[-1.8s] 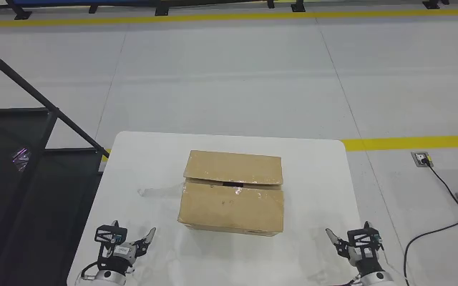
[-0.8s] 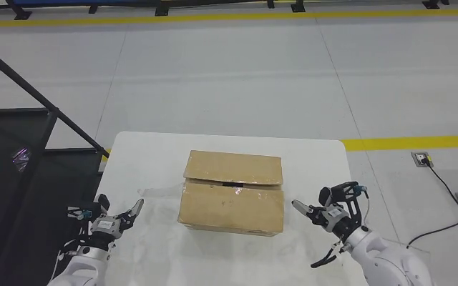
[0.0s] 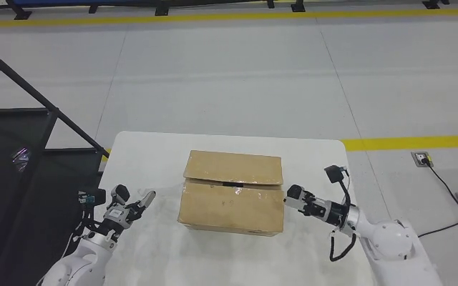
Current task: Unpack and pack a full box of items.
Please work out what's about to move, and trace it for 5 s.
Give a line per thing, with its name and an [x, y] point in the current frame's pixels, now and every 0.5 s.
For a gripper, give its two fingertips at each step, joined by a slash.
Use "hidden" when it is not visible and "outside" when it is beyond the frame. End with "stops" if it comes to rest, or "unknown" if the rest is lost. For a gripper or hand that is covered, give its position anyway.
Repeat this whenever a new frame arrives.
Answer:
brown cardboard box: [232, 193] [232, 193] [231, 198] [231, 204] [231, 205] [231, 205] [232, 199] stops
robot's left gripper: [120, 187]/[155, 193] [118, 187]/[153, 192] [137, 191]/[170, 210] [161, 212]/[186, 246] [162, 211]/[187, 245] [162, 211]/[187, 245] [162, 211]/[187, 245] [162, 211]/[187, 245] [148, 202]/[177, 234] [124, 201]/[155, 226] [143, 204]/[175, 235]
robot's right gripper: [285, 201]/[289, 191] [289, 202]/[281, 192] [285, 264]/[269, 235] [276, 268]/[265, 240] [295, 211]/[272, 211] [262, 180]/[256, 192] [259, 127]/[259, 143] [253, 120]/[265, 140] [230, 138]/[236, 154] [208, 175]/[230, 189] [203, 161]/[215, 181]

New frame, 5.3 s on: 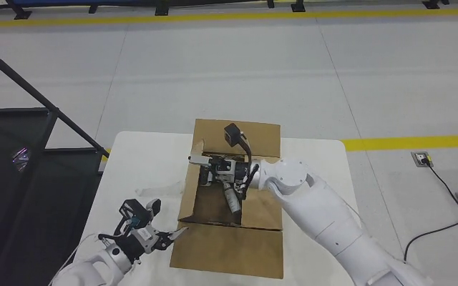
brown cardboard box: [232, 196] [228, 194] [223, 193] stops
robot's left gripper: [155, 199]/[188, 230] [149, 188]/[184, 204] [120, 196]/[154, 201] [115, 203]/[147, 202] [94, 185]/[133, 193] [158, 163]/[194, 194] [200, 165]/[229, 190] [220, 183]/[247, 193] [239, 188]/[259, 191] [251, 179]/[266, 184] [280, 179]/[301, 188]
robot's right gripper: [191, 157]/[199, 175] [179, 169]/[184, 185] [200, 170]/[199, 180] [252, 175]/[239, 177] [266, 170]/[251, 174] [336, 192]/[304, 179] [354, 211]/[323, 195] [376, 211]/[331, 191] [385, 212]/[340, 192] [386, 212]/[339, 192] [443, 218]/[382, 193]

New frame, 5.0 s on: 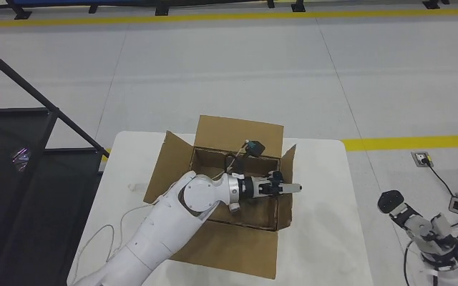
small metal can: [253, 194] hidden [253, 194] [253, 194] hidden hidden hidden hidden hidden [320, 168] [327, 184]
robot's left gripper: [280, 179]/[301, 188] [294, 185]/[322, 192] [297, 168]/[326, 176] [240, 135]/[260, 145] [141, 161]/[134, 174] [135, 169]/[123, 180] [147, 171]/[136, 173] stops
robot's right gripper: [443, 218]/[382, 193] outside/[421, 197] outside/[431, 196] [407, 204]/[370, 170] [236, 211]/[262, 178] [225, 216]/[253, 183] [235, 205]/[264, 176] [249, 197]/[258, 189] [254, 184]/[264, 177] [341, 169]/[357, 169] [328, 187]/[340, 187]

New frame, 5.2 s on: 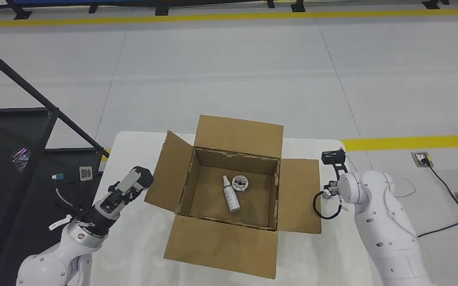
round silver metal part: [240, 184] [240, 184] [240, 184] [240, 184] hidden hidden hidden hidden [268, 188] [317, 202] [326, 213]
robot's left gripper: [147, 171]/[136, 173] [147, 171]/[136, 173] [147, 171]/[136, 173] [121, 166]/[101, 167] [116, 166]/[93, 167] stops
robot's right gripper: [326, 188]/[338, 188] [317, 183]/[357, 181] [319, 151]/[373, 152] [223, 194]/[256, 163] [221, 193]/[252, 171] [222, 187]/[252, 173] [226, 183]/[239, 177] [223, 181]/[236, 175] [253, 186]/[268, 179] [321, 208]/[336, 207] [328, 216]/[340, 217]

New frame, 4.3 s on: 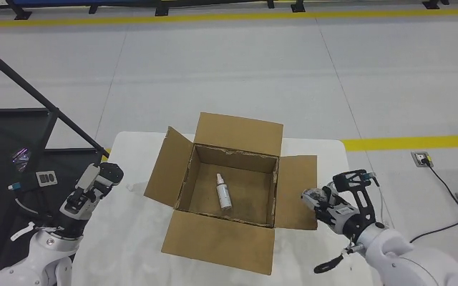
round silver metal part: [313, 197] [323, 209] [332, 220] [333, 223] [333, 223] hidden [333, 223] [333, 223] [333, 223] hidden hidden
robot's left gripper: [116, 166]/[93, 167] [116, 166]/[93, 167] [116, 166]/[93, 167] [116, 166]/[93, 167] [116, 166]/[93, 167] [107, 174]/[85, 175] [89, 177]/[62, 178] [90, 179]/[63, 180] [88, 181]/[62, 183] [92, 179]/[67, 180] [105, 173]/[84, 175]
robot's right gripper: [302, 196]/[319, 192] [328, 215]/[340, 216] [329, 217]/[341, 219] [323, 218]/[345, 223] [341, 189]/[383, 196] [234, 180]/[272, 155] [202, 202]/[233, 176] [205, 198]/[232, 183] [216, 194]/[223, 190] [207, 180]/[214, 177] [207, 177]/[214, 174]

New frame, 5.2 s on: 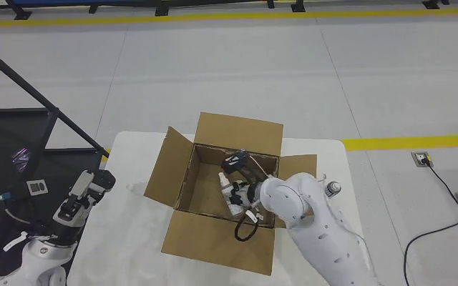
white spray bottle: [230, 194] [238, 194] [253, 187] [311, 211] [354, 229] [348, 232] [346, 220] stops
robot's right gripper: [224, 195]/[232, 190] [232, 195]/[240, 189] [247, 187]/[255, 182] [352, 193]/[358, 193] [351, 226]/[357, 227] [345, 229]/[351, 231] [344, 216]/[350, 219] [341, 217]/[350, 220] [338, 211]/[360, 219] [343, 198]/[368, 209] [322, 187]/[335, 191]

